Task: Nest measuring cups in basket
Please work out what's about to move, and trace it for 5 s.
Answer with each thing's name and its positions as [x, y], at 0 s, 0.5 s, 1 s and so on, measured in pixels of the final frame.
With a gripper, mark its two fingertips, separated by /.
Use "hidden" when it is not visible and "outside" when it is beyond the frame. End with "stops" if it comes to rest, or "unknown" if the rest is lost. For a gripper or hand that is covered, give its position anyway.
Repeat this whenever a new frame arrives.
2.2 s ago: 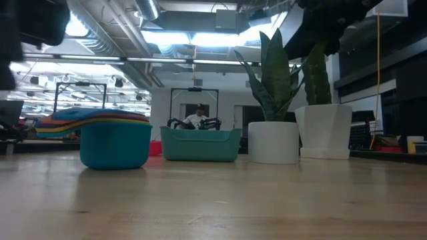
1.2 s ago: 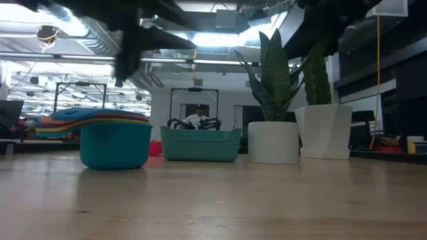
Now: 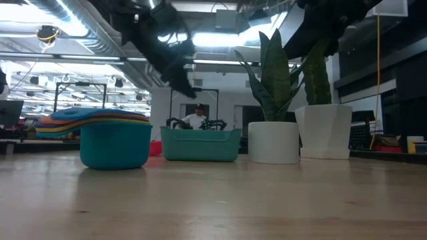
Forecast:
red measuring cup: [152, 148] [152, 148] [152, 148] [152, 148] [152, 148] [153, 137] [157, 86] [163, 9] [142, 8] [120, 29] [111, 68]
robot's left gripper: [195, 97]/[196, 97] [160, 122]/[159, 123] [159, 132]/[157, 133] [159, 133]/[158, 134] [156, 148]/[155, 149] [156, 148]/[156, 148] [163, 96]/[163, 96] [163, 30]/[163, 30] [130, 2]/[130, 2] [118, 52]/[119, 51] [112, 82]/[113, 82]
robot's right gripper: [284, 62]/[285, 67] [284, 62]/[285, 67] [284, 62]/[285, 67] [284, 62]/[285, 67] [284, 62]/[285, 67] [284, 62]/[285, 67] [294, 62]/[295, 67] [301, 55]/[301, 60] [300, 58]/[300, 62] [296, 69]/[296, 73] [296, 69]/[296, 73]

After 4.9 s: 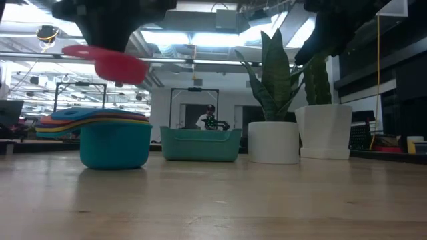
red measuring cup: [112, 64] [107, 86] [93, 99] [96, 106] [97, 113] stops
robot's left gripper: [112, 78]/[113, 78] [110, 91]/[110, 91] [101, 100]/[102, 101] [102, 98]/[109, 102] [118, 95]/[124, 98] [180, 72]/[186, 75] [178, 83]/[187, 84] [186, 94]/[199, 94] [184, 117]/[197, 118] [188, 135]/[202, 134] [189, 146]/[203, 145]

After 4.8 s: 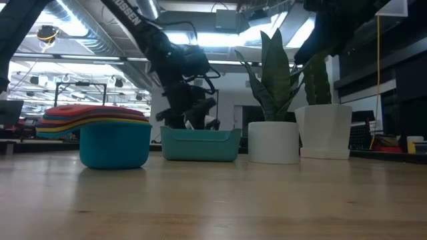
robot's left gripper: [189, 139]/[203, 138] [187, 158]/[201, 157] [187, 156]/[200, 159] [188, 157]/[200, 159] [190, 157]/[197, 159] [190, 154]/[197, 155] [193, 122]/[199, 121] [189, 58]/[194, 49] outside outside outside
robot's right gripper: [296, 69]/[296, 73] [289, 62]/[288, 65] [286, 66]/[286, 69] [286, 66]/[287, 69] [286, 66]/[287, 69] [286, 66]/[287, 69] [286, 66]/[287, 69] [273, 42]/[273, 46] outside outside outside

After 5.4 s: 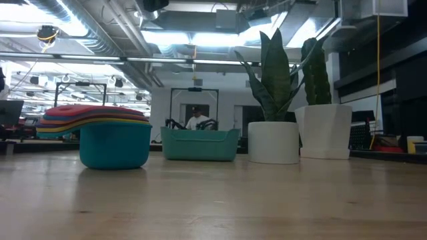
robot's right gripper: outside outside outside outside outside outside outside [250, 11]/[249, 11] [249, 20]/[249, 20] [249, 21]/[249, 21] [247, 14]/[247, 14]

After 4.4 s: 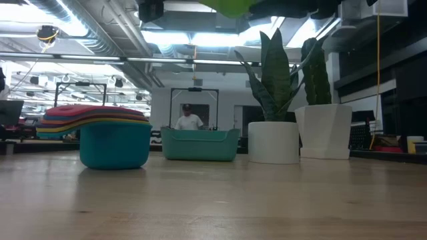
lime green measuring cup: [223, 4] [222, 3] [221, 2] [220, 3] [221, 3] [221, 3] [221, 3] [221, 3] [206, 4] [168, 4] [135, 22]
robot's left gripper: outside outside outside [192, 0]/outside [193, 1]/outside [193, 1]/outside outside outside outside outside outside
robot's right gripper: [249, 22]/[249, 21] [247, 16]/[247, 16] [248, 18]/[248, 17] [248, 17]/[248, 18] [248, 18]/[248, 18] [247, 18]/[247, 19] [247, 18]/[247, 19] [248, 19]/[247, 20] [257, 3]/[254, 9] outside outside

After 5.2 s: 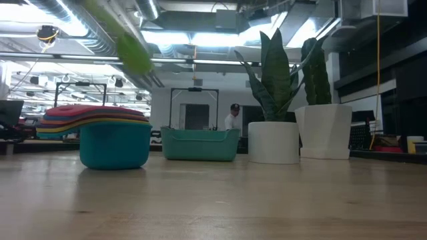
lime green measuring cup: [122, 40] [102, 68] [94, 75] [91, 78] [88, 85] [92, 104] [93, 108] stops
robot's left gripper: outside [75, 43]/[75, 43] [78, 59]/[78, 59] [66, 67]/[69, 64] [73, 72]/[84, 61] [74, 72]/[87, 60] [75, 71]/[88, 58] [72, 37]/[87, 20] [55, 7]/outside [54, 5]/outside [48, 9]/outside

